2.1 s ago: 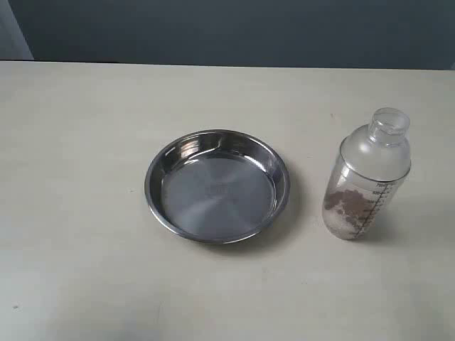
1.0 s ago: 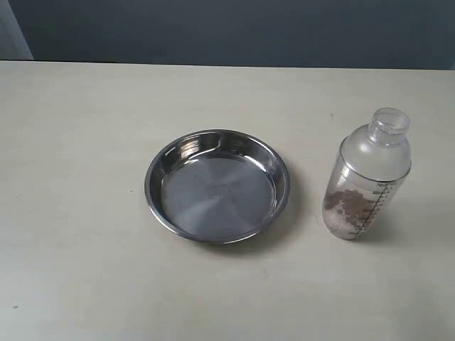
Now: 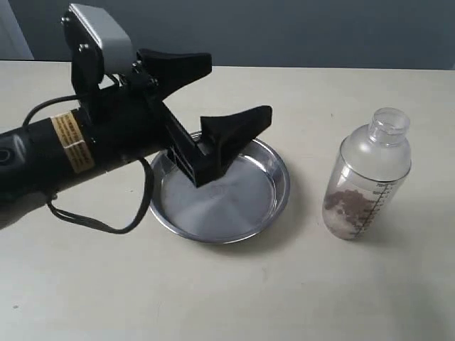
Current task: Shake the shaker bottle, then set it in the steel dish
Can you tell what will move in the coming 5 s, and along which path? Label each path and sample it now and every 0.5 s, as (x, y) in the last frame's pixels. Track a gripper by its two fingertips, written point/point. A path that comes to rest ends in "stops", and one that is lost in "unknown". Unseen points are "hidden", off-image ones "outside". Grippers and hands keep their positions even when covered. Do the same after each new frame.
clear plastic shaker bottle: (367, 175) (367, 175) (367, 175) (367, 175) (368, 174) (369, 173) (370, 172) (373, 174) (379, 176) (386, 178) (385, 176)
robot's left gripper: (217, 61)/(273, 112) (273, 107)/(315, 166) (311, 140)/(351, 198) (329, 151)/(367, 208) (346, 147)/(385, 202) (345, 145)/(386, 195) (364, 143)/(407, 194) (375, 161)/(417, 210) (387, 153)/(430, 203) (394, 164)/(428, 210) (399, 166)/(432, 212)

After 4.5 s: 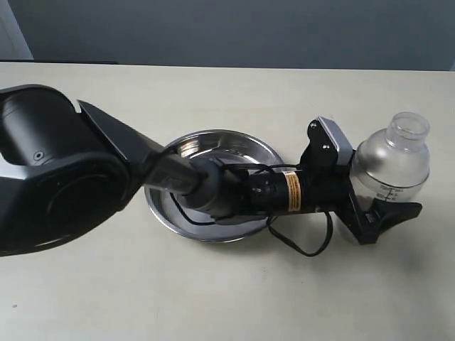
clear plastic shaker bottle: (386, 178) (385, 176) (385, 176) (390, 184) (393, 191) (394, 191) (392, 181) (371, 130) (303, 77) (205, 77) (186, 76)
robot's left gripper: (394, 164)/(428, 210) (399, 166)/(432, 212) (387, 158)/(426, 192) (401, 172)/(434, 215) (407, 176)/(439, 221) (406, 177)/(438, 220) (403, 175)/(436, 217) (395, 120)/(437, 163) (292, 21)/(342, 50) (219, 74)/(265, 105) (203, 85)/(250, 111)

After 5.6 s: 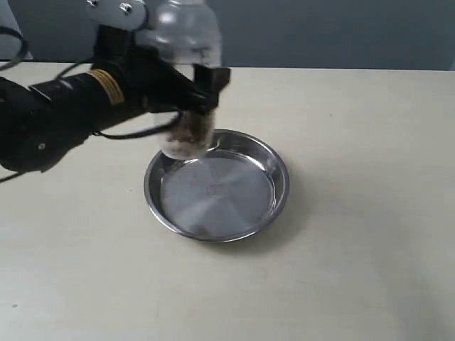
clear plastic shaker bottle: (187, 74) (190, 87) (190, 69) (193, 53) (203, 74) (188, 43) (210, 43) (200, 50) (194, 59) (199, 46) (202, 44)
robot's left gripper: (182, 59)/(235, 73) (209, 80)/(257, 114) (186, 80)/(236, 105) (185, 1)/(246, 25) (197, 46)/(251, 73) (182, 18)/(241, 38) (205, 36)/(263, 65) (203, 50)/(258, 77) (189, 50)/(243, 76) (194, 81)/(245, 103) (194, 73)/(244, 97)

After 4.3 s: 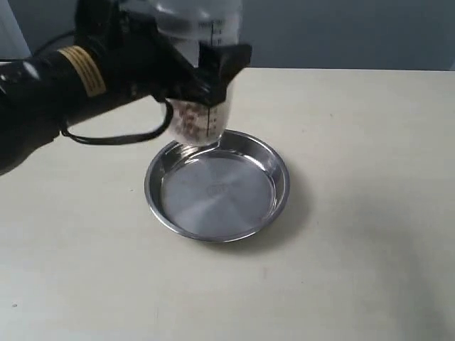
clear plastic shaker bottle: (198, 47) (201, 44) (204, 42) (206, 41) (186, 57) (178, 67) (187, 63) (200, 52) (192, 83) (193, 47) (193, 25)
robot's left gripper: (195, 30)/(252, 56) (200, 31)/(256, 58) (209, 59)/(260, 91) (206, 48)/(259, 72) (199, 40)/(251, 75) (209, 70)/(257, 106) (177, 11)/(238, 29) (191, 27)/(250, 54) (187, 2)/(247, 25) (180, 4)/(239, 30) (194, 95)/(244, 119)

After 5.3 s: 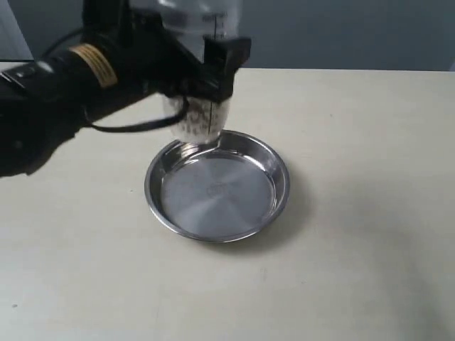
clear plastic shaker bottle: (198, 45) (211, 73) (221, 99) (219, 119) (219, 133) (219, 135) (219, 135) (217, 137) (213, 138) (206, 139) (202, 139)
robot's left gripper: (194, 26)/(252, 50) (200, 60)/(253, 85) (210, 74)/(260, 93) (210, 111)/(255, 130) (209, 115)/(253, 133) (209, 119)/(253, 137) (209, 119)/(253, 138) (204, 128)/(255, 151) (200, 129)/(252, 152) (183, 122)/(237, 145) (179, 97)/(238, 123)

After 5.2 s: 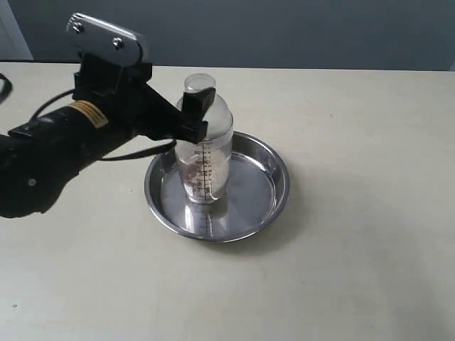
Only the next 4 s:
robot's left gripper: (155, 65)/(212, 89) (104, 33)/(105, 33) outside outside outside outside outside stops

